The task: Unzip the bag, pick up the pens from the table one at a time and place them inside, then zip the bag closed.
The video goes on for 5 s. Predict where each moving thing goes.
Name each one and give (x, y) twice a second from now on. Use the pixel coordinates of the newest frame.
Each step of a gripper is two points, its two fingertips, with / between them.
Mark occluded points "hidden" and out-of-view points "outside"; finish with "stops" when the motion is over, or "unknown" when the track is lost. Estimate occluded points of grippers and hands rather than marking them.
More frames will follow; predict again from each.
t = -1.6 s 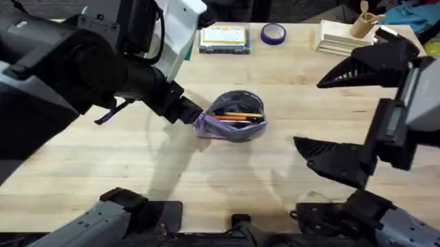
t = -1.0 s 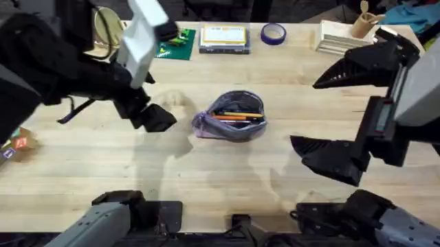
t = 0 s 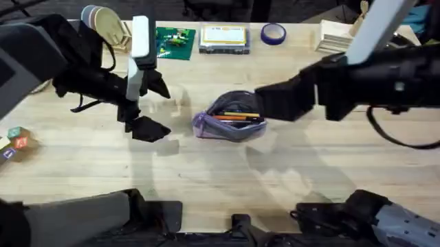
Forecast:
robot's left gripper: (171, 97)/(173, 127) (174, 98)/(175, 128) (174, 98)/(175, 128) (174, 98)/(175, 128) (174, 98)/(175, 128) (174, 98)/(175, 128) (174, 98)/(175, 128) (174, 98)/(175, 128) (174, 98)/(175, 128) (175, 98)/(177, 127) (183, 95)/(186, 124)
robot's right gripper: (255, 92)/(290, 76) (233, 93)/(270, 100) (207, 103)/(247, 109) (184, 118)/(223, 123) (183, 124)/(218, 130) (190, 113)/(219, 119) (201, 109)/(217, 113) (207, 109)/(212, 111) (208, 109)/(209, 109) (208, 102)/(208, 102) (209, 101)/(209, 101)

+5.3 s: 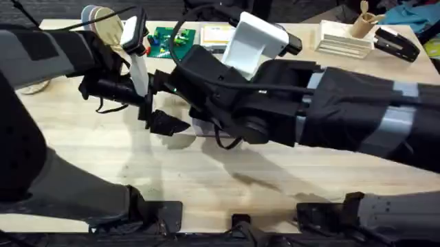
robot's left gripper: (189, 96)/(192, 121) (203, 93)/(203, 121) (211, 104)/(210, 113) (211, 109)/(211, 109) (212, 108)/(212, 108) (213, 109)/(213, 109) (214, 109)/(214, 109) (214, 110)/(214, 110) (213, 110)/(213, 110) (212, 98)/(211, 121) (211, 97)/(210, 125)
robot's right gripper: (209, 101)/(209, 101) (209, 101)/(209, 101) (209, 101)/(209, 101) (216, 98)/(216, 98) (250, 94)/(250, 94) (283, 95)/(283, 96) (285, 105)/(285, 105) (284, 102)/(292, 106) (283, 85)/(320, 93) (274, 89)/(313, 91) (274, 90)/(313, 90)

